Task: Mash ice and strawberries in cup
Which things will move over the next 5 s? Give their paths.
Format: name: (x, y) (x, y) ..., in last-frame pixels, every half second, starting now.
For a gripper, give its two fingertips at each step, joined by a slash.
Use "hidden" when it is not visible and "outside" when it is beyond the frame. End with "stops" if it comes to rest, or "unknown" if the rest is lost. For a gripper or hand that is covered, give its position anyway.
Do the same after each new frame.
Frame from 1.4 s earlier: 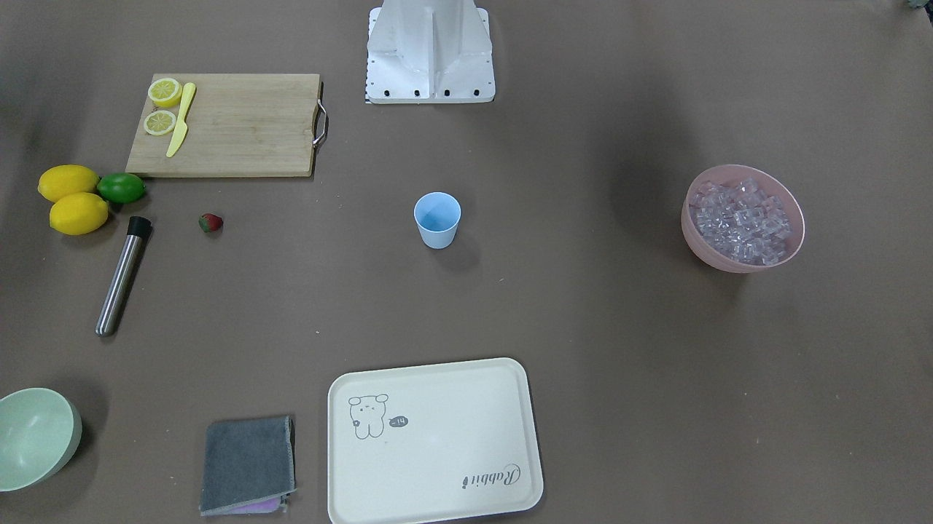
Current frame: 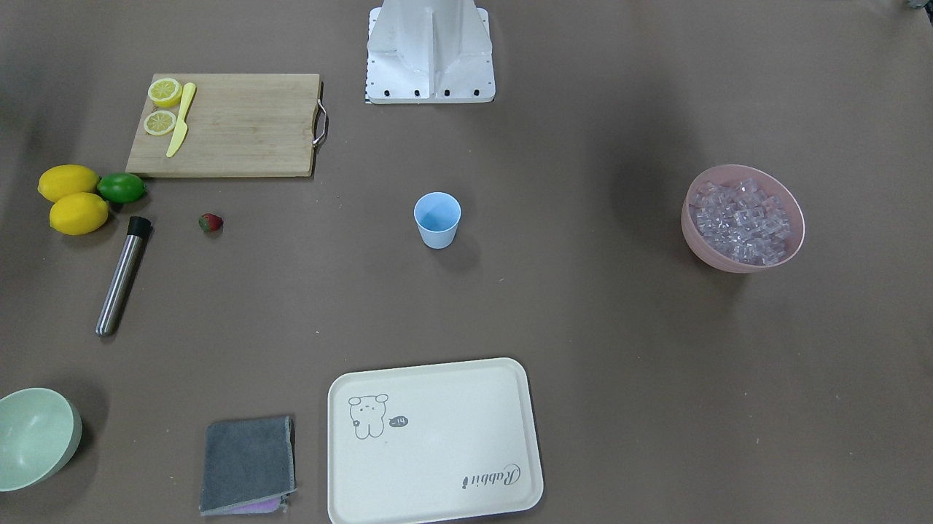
robot's left gripper: outside outside outside outside outside (915, 164)/(869, 171) (831, 177)/(793, 193) (754, 182)/(720, 202) (736, 182)/(703, 201) (732, 188)/(703, 205) (729, 192)/(703, 207)

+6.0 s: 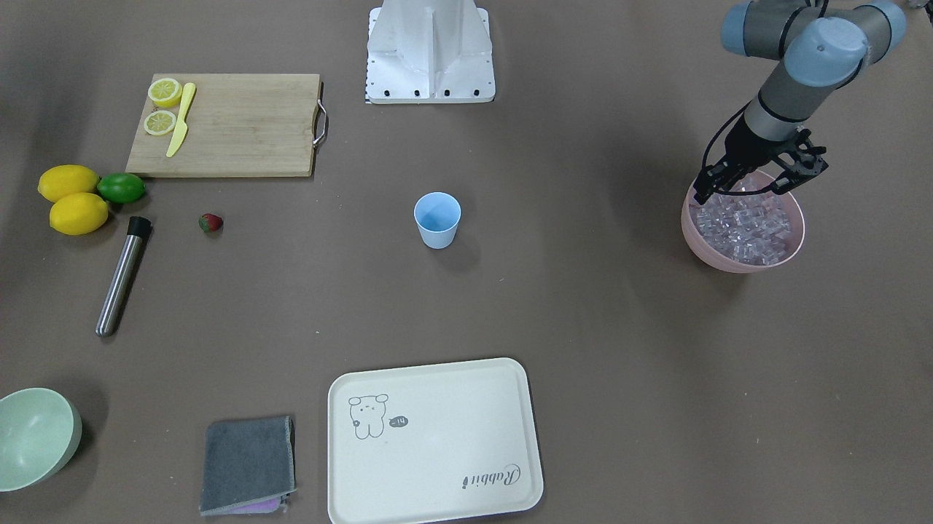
clear ice cube: (703, 199) (703, 199) (704, 198) (707, 195) (710, 192) (714, 188) (639, 191) (551, 196) (469, 198) (453, 206) (441, 217)
robot's left gripper: (723, 190)/(699, 202) (721, 190)/(698, 201) (720, 190)/(701, 200) (716, 190)/(705, 195) (720, 183)/(709, 188) (728, 188)/(717, 192) (646, 198)/(633, 200) (536, 202)/(522, 204) (475, 203)/(461, 204) (456, 201)/(435, 202) (489, 206)/(440, 210)

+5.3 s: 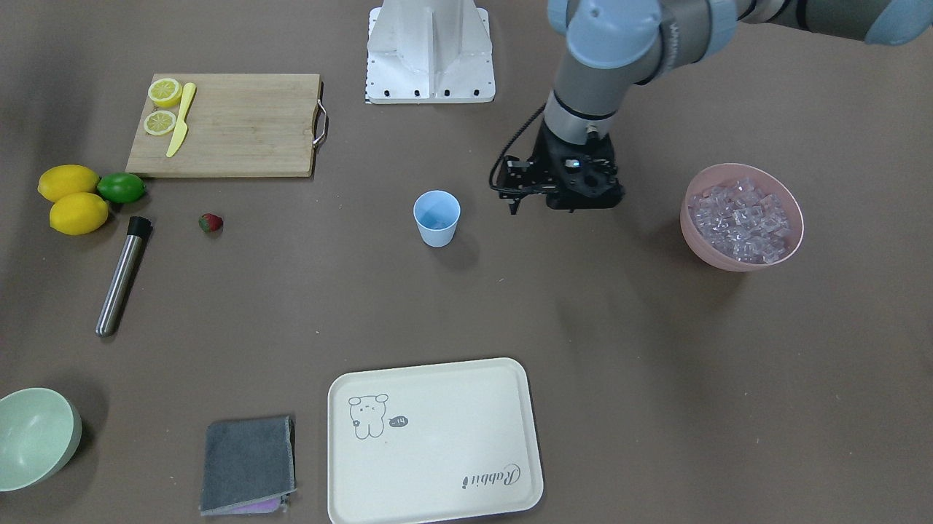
clear ice cube: (746, 188) (746, 188) (746, 188) (746, 188) (746, 188) (746, 188) (746, 188) (746, 188) (744, 186) (742, 185) (718, 184)
robot's left gripper: (570, 211)/(517, 212) (708, 215)/(650, 201) (760, 207)/(703, 186) (777, 204)/(725, 179) (783, 203)/(734, 182) (769, 202)/(728, 184) (766, 197)/(732, 183) (760, 194)/(731, 183) (756, 194)/(732, 184) (749, 192)/(737, 187) (741, 182)/(728, 177)

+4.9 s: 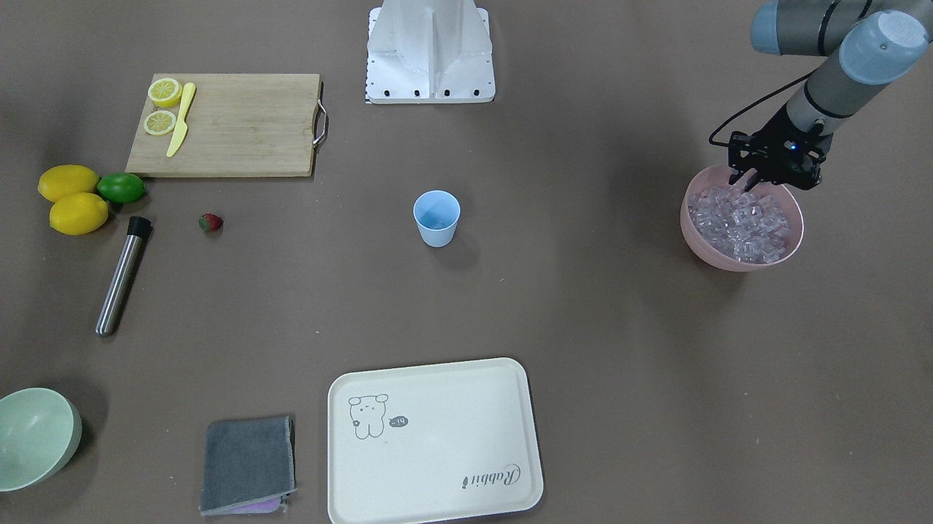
clear ice cube: (741, 183) (646, 185) (551, 187) (464, 188) (424, 196) (429, 213) (432, 220) stops
robot's left gripper: (745, 187)/(732, 182) (712, 187)/(700, 180) (585, 201)/(572, 196) (454, 191)/(440, 187) (432, 196)/(419, 192) (444, 202)/(422, 194) (483, 210)/(432, 191) (598, 230)/(547, 205) (719, 234)/(663, 217) (776, 229)/(717, 221) (771, 229)/(715, 210)

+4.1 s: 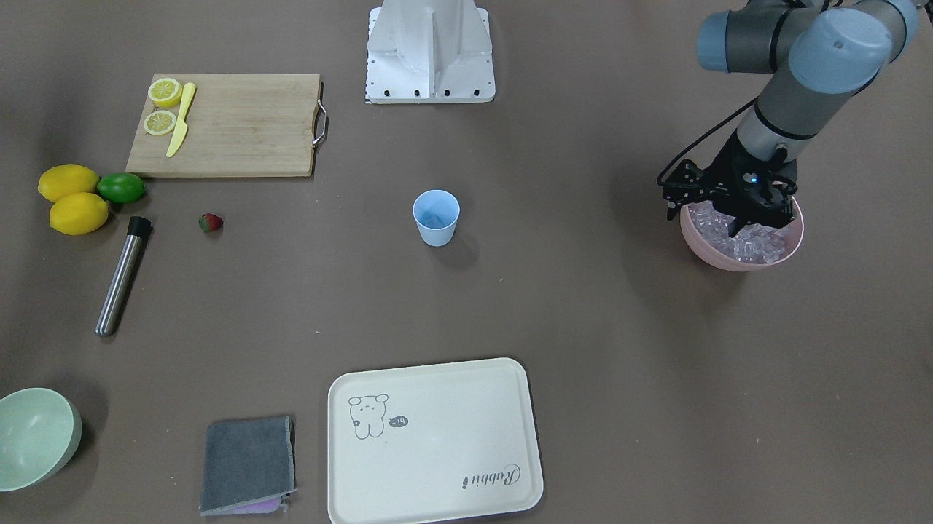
clear ice cube: (704, 215) (704, 215) (704, 215) (704, 215) (704, 215) (704, 215) (704, 215) (704, 208) (713, 204) (636, 192) (545, 178)
robot's left gripper: (727, 234)/(671, 218) (779, 228)/(721, 219) (768, 230)/(714, 209) (760, 238)/(720, 203) (733, 242)/(703, 205) (721, 233)/(696, 199) (711, 227)/(697, 207) (708, 216)/(702, 207) (721, 211)/(712, 201) (659, 208)/(649, 199) (541, 182)/(531, 173)

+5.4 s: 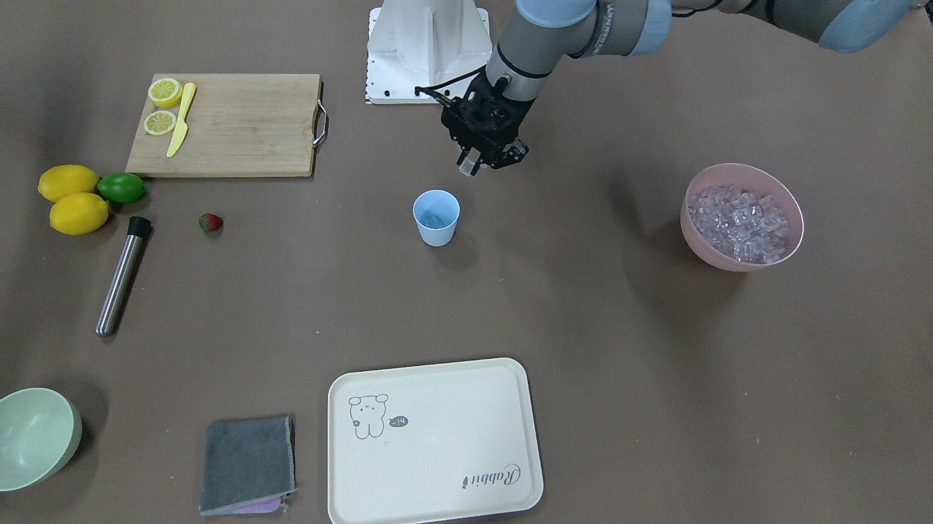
clear ice cube: (468, 166) (457, 184) (445, 201) (434, 218) stops
robot's left gripper: (471, 174)/(460, 166) (438, 186)/(428, 179) (433, 195)/(423, 188) (449, 207)/(416, 184) (484, 204)/(436, 178) (576, 199)/(523, 182) (654, 198)/(601, 188) (754, 237)/(699, 222) (806, 249)/(749, 233) stops
robot's right gripper: outside outside outside outside outside outside (98, 203)/(37, 214) (193, 217)/(137, 228) (214, 221)/(164, 231) (223, 219)/(178, 227) (227, 218)/(191, 225)

